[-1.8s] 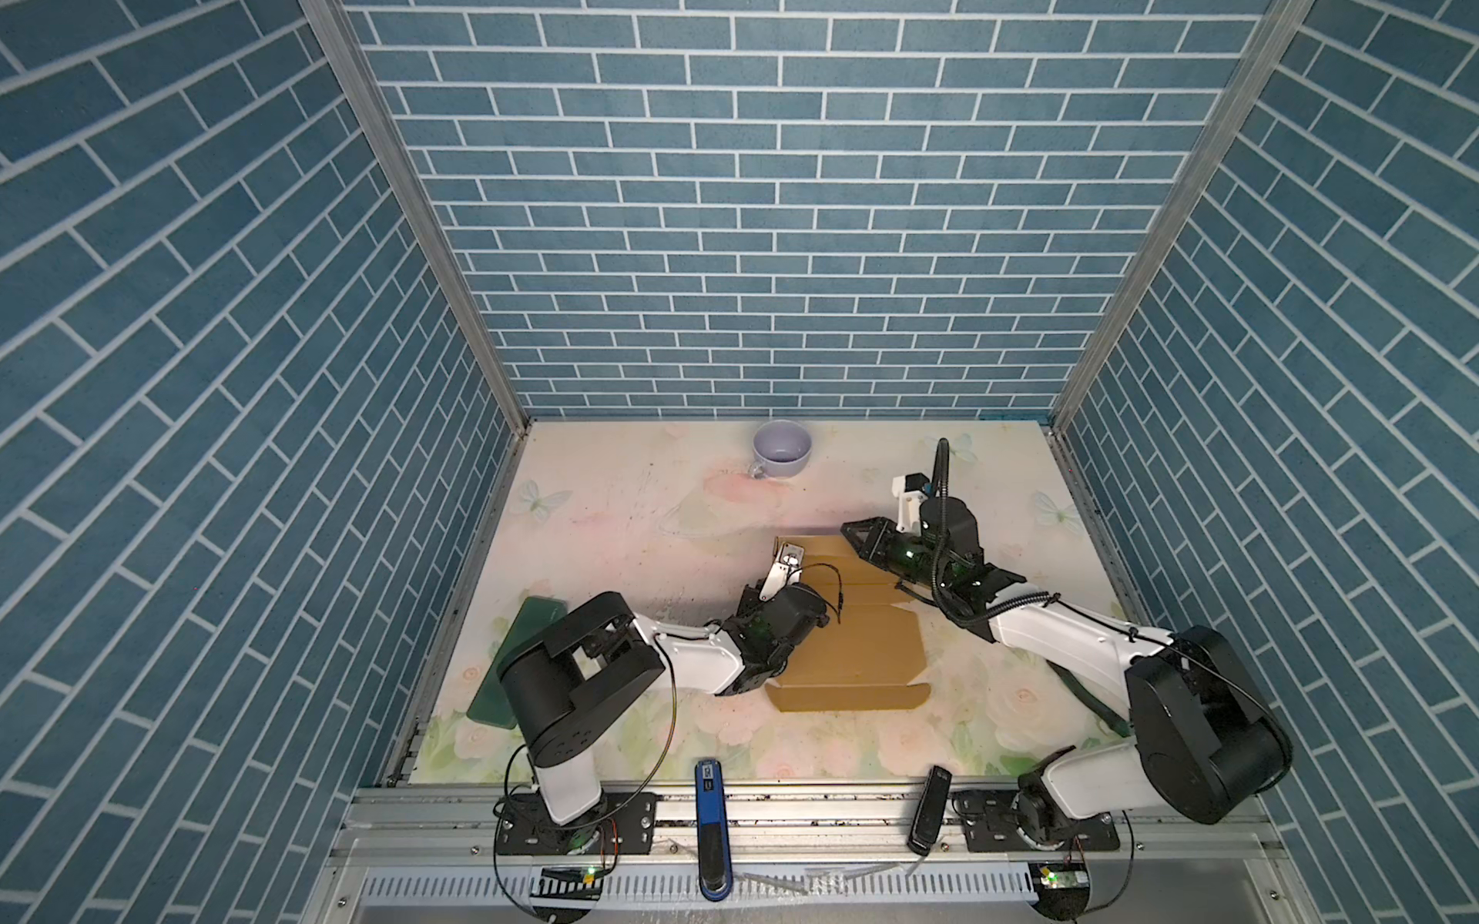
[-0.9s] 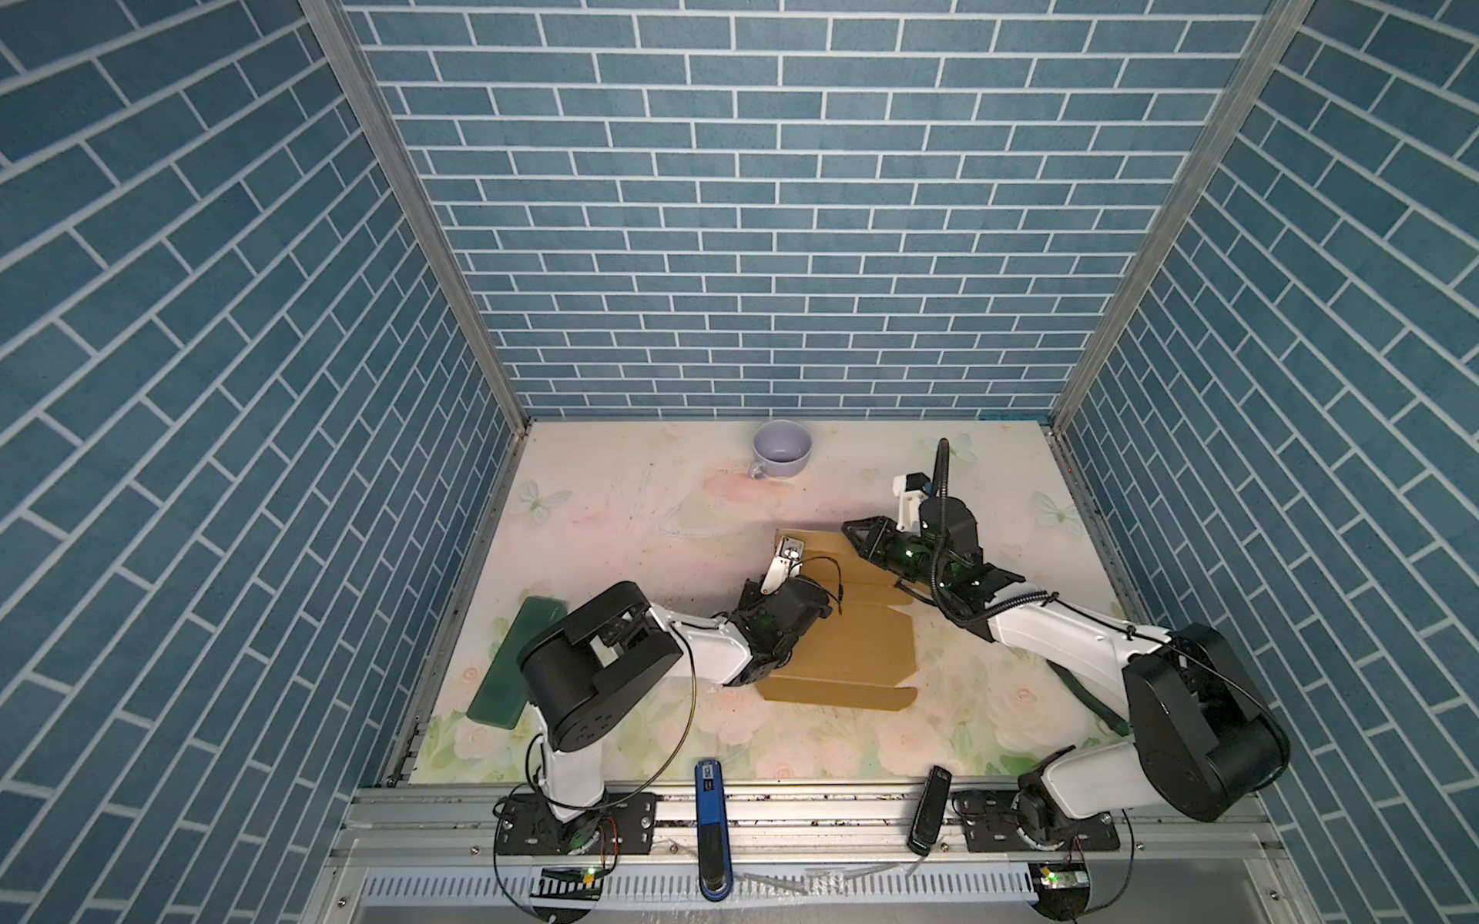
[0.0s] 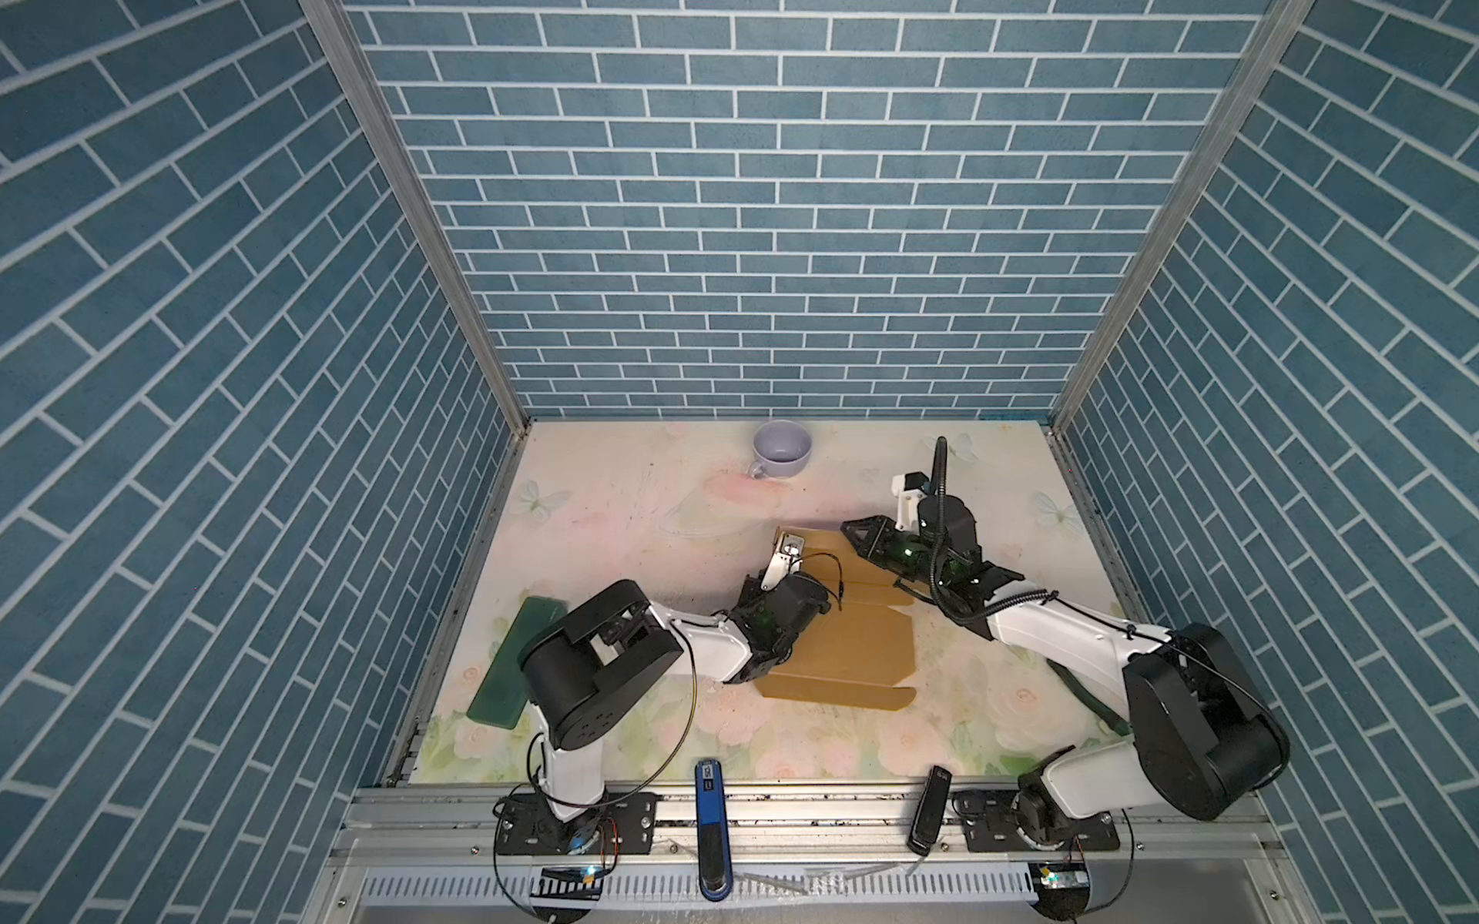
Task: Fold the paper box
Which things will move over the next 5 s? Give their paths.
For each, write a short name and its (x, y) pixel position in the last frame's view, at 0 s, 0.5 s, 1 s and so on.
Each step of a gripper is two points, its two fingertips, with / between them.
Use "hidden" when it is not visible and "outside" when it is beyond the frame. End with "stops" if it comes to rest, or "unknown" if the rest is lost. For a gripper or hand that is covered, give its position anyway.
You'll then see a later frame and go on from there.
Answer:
brown cardboard box: (841, 617) (841, 614) (839, 614) (839, 613) (837, 611) (835, 610) (834, 610) (831, 609) (826, 607) (819, 605) (814, 603)
robot's left gripper: (768, 568)/(778, 570) (765, 567)/(777, 570) (762, 560)/(777, 564) (766, 558)/(778, 561) (772, 558)/(775, 559) (771, 557)/(773, 557) (762, 556)/(772, 558) (757, 552)/(771, 554) (756, 544)/(766, 546) (758, 544)/(761, 544) (740, 547)/(743, 548)

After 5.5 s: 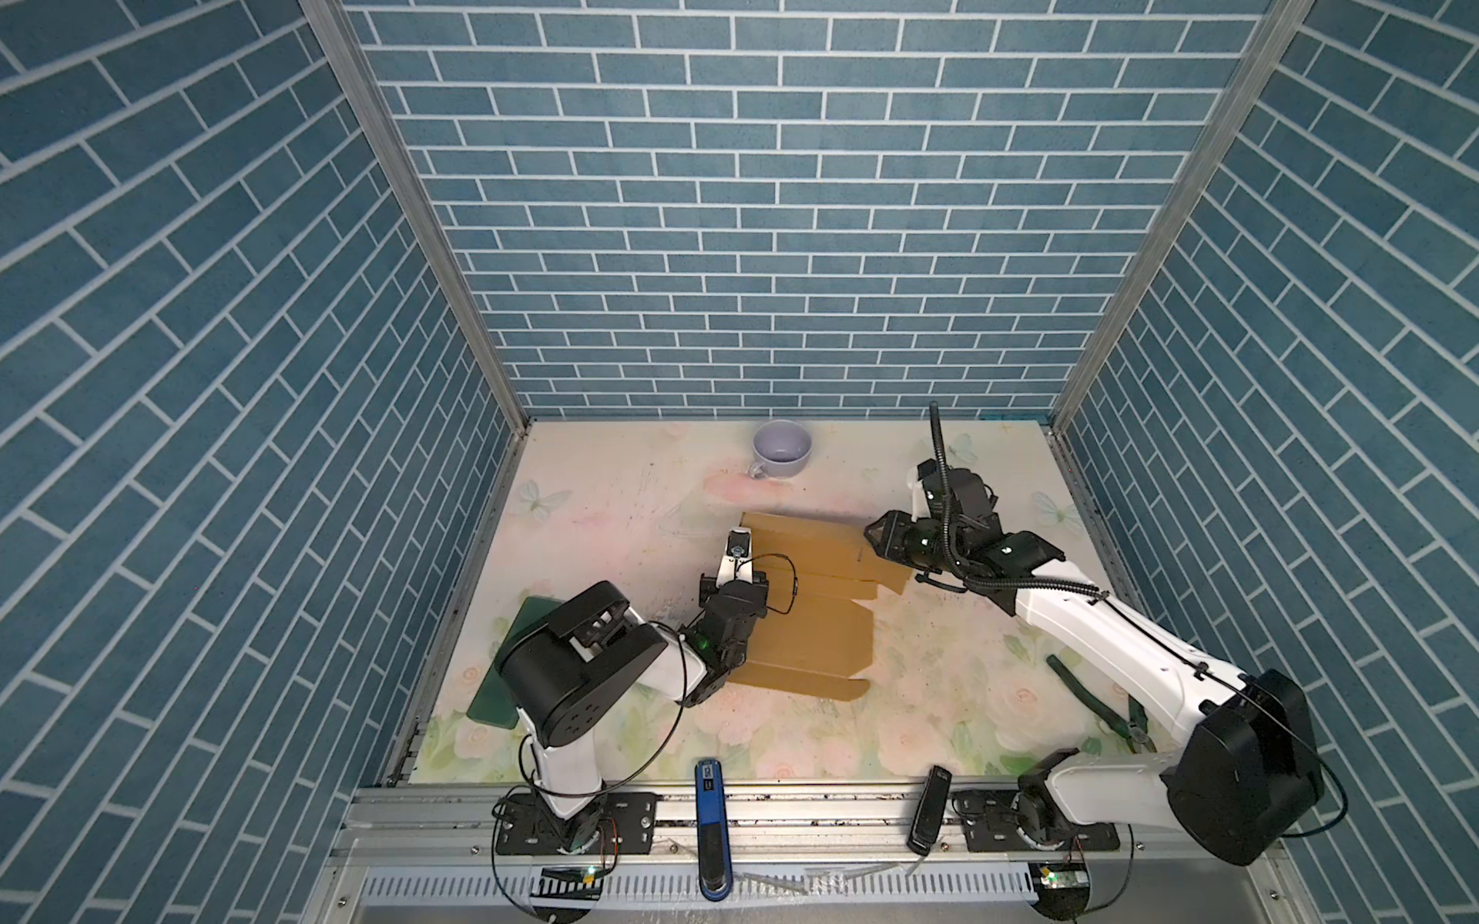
robot's right gripper: (867, 531)/(883, 536) (859, 535)/(879, 542) (849, 528)/(867, 535) (842, 519)/(859, 526) (867, 520)/(885, 527) (864, 586)/(885, 589) (857, 591)/(879, 594) (850, 587)/(875, 590) (848, 584)/(873, 587) (849, 587)/(874, 590) (842, 578)/(866, 581)

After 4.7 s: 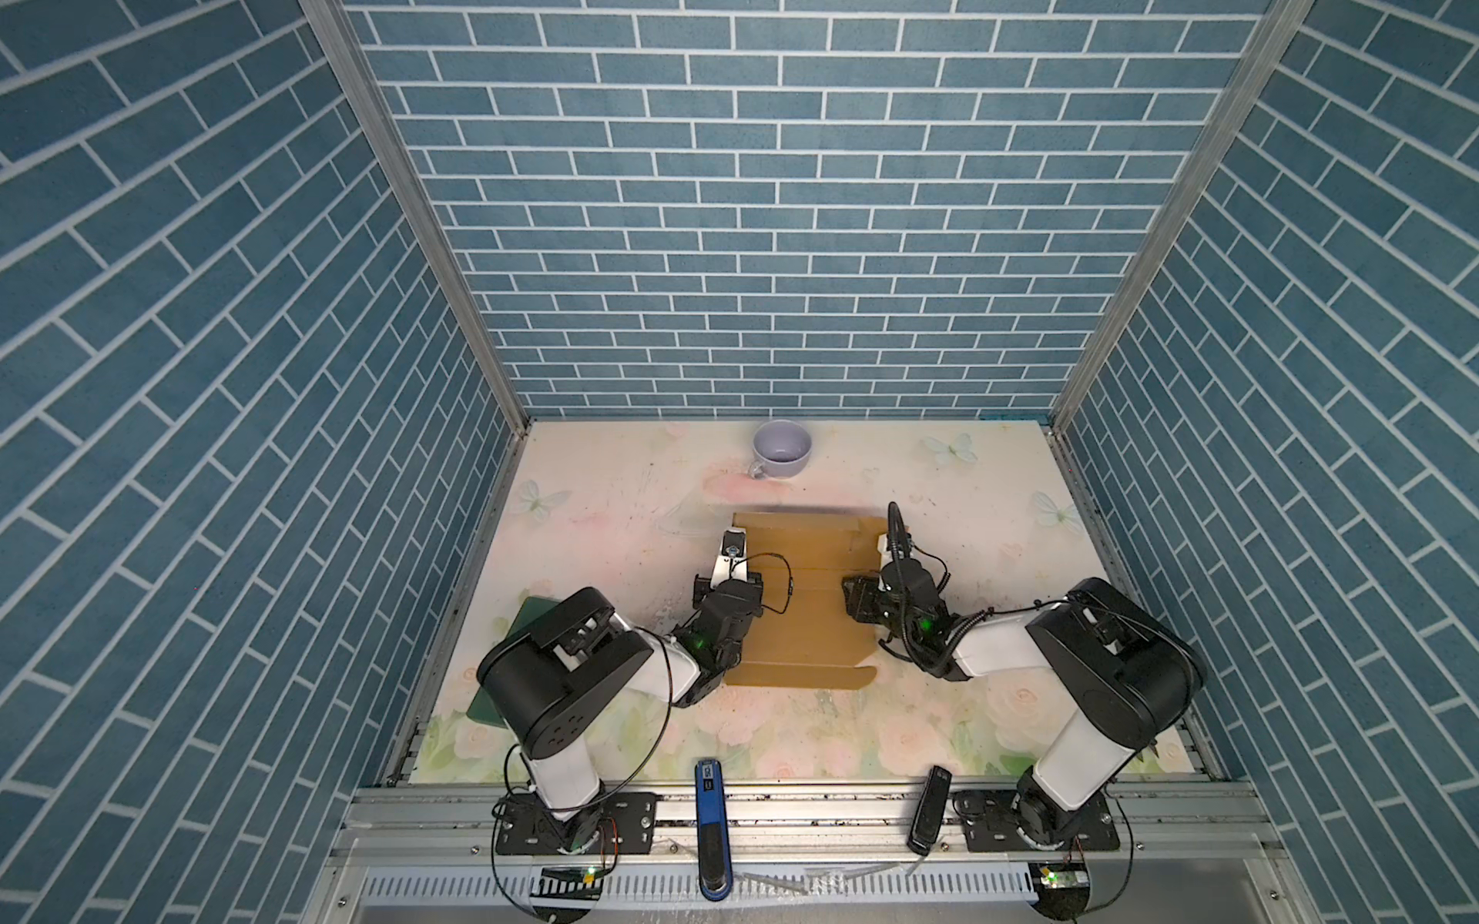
robot's right gripper: (845, 582)/(870, 585) (841, 579)/(864, 581) (840, 580)/(863, 582) (828, 573)/(850, 573) (830, 574)/(852, 573) (871, 561)/(899, 559) (919, 543)/(947, 545) (884, 540)/(907, 537) (874, 538)/(894, 535) (870, 540)/(885, 538) (862, 548)/(866, 548)

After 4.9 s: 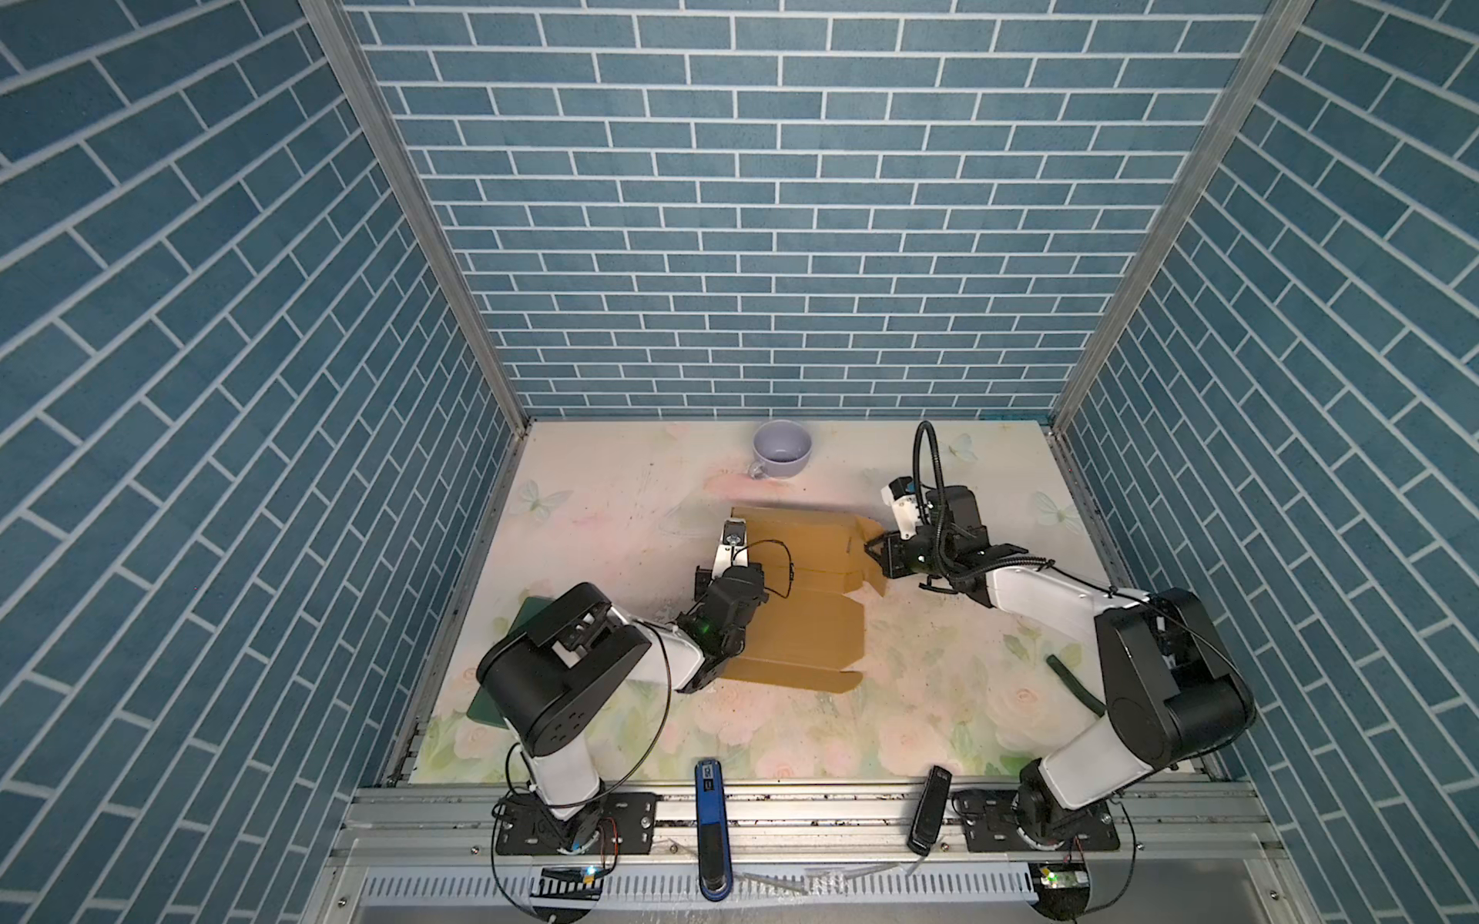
robot's right gripper: (864, 548)/(869, 547) (856, 553)/(860, 552) (852, 556)/(857, 554) (844, 561)/(852, 558) (839, 568)/(848, 566) (834, 571)/(850, 567) (831, 575)/(852, 570) (834, 584)/(860, 577) (839, 582)/(866, 575) (872, 577)/(902, 569) (892, 579)/(919, 575)

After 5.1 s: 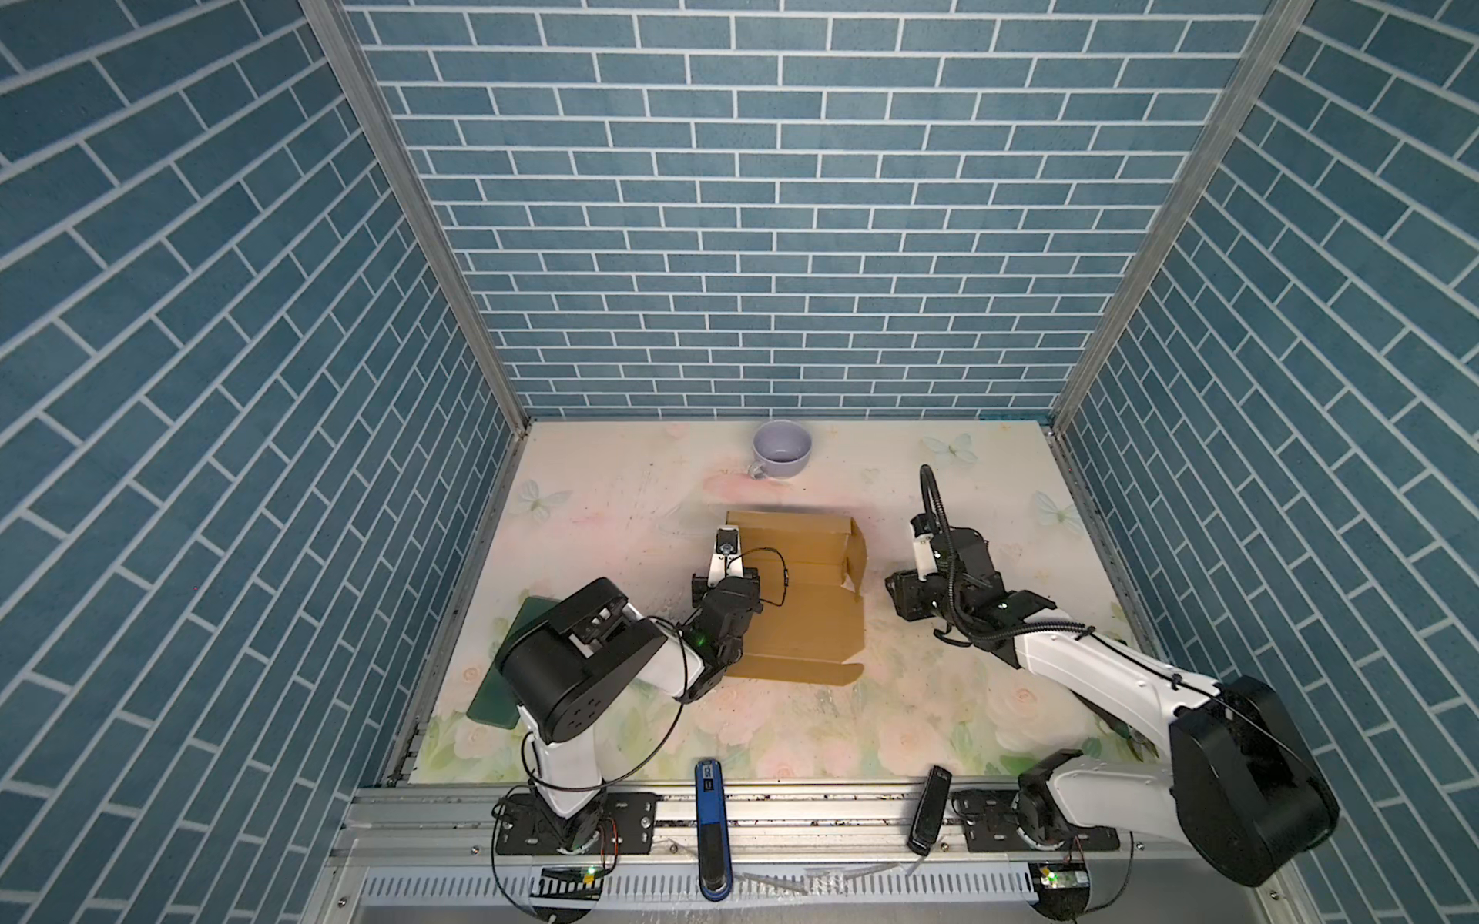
robot's right gripper: (887, 583)/(913, 578) (857, 568)/(880, 561) (841, 564)/(863, 557) (831, 550)/(850, 542) (832, 539)/(843, 534) (831, 535)/(842, 531) (828, 522)/(842, 515) (825, 519)/(841, 511) (822, 511)/(841, 500) stops

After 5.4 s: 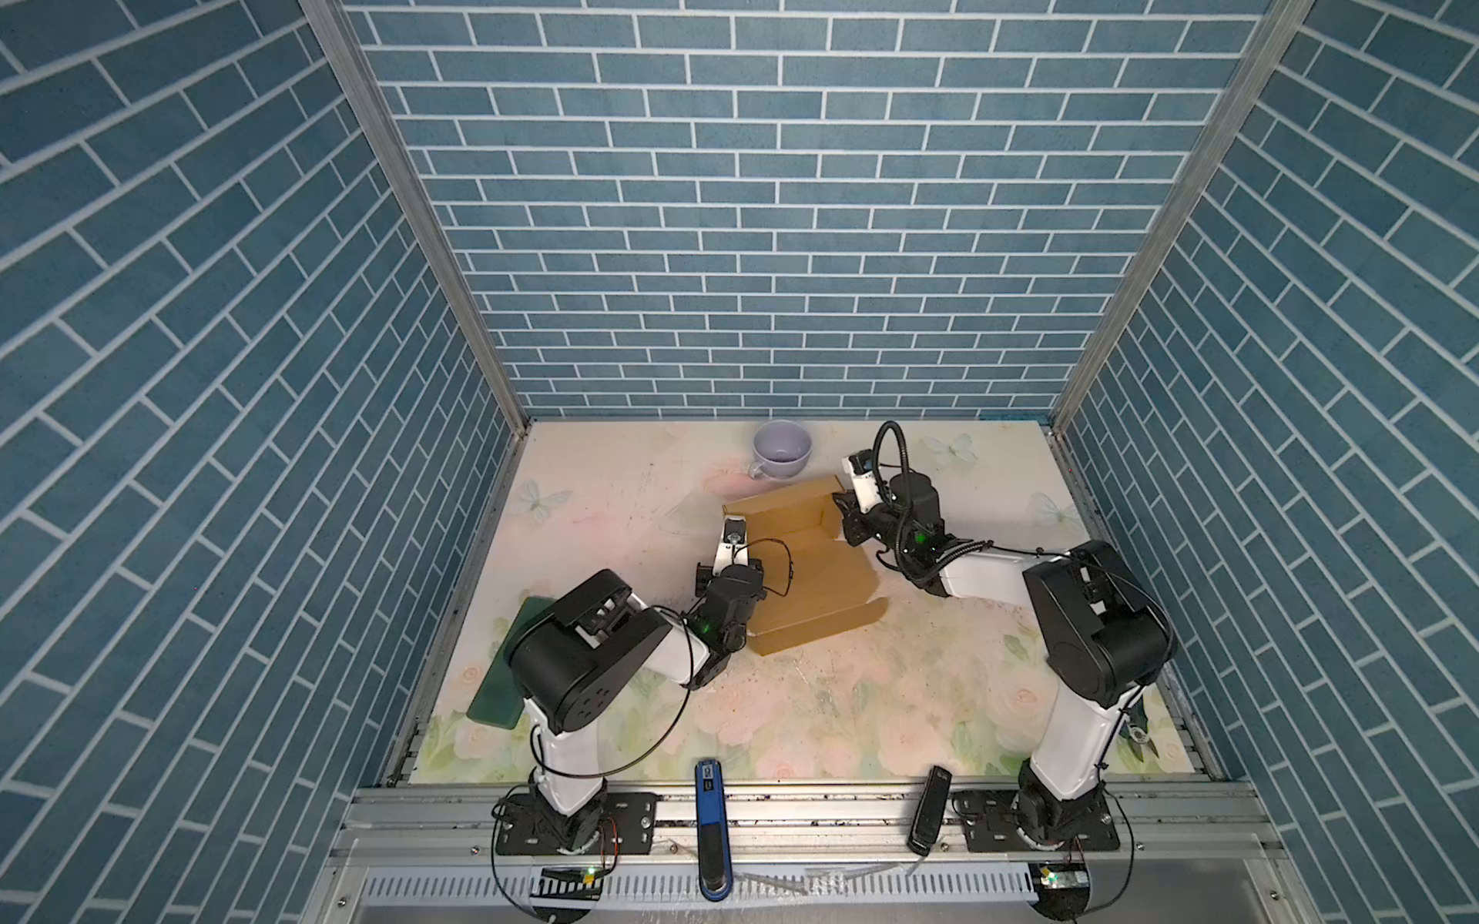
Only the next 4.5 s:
robot's right gripper: (832, 497)/(834, 495) (831, 512)/(833, 511) (835, 531)/(837, 530) (841, 544)/(843, 543) (835, 547)/(842, 545) (828, 568)/(840, 566) (838, 560)/(848, 559) (846, 558)/(848, 558) stops

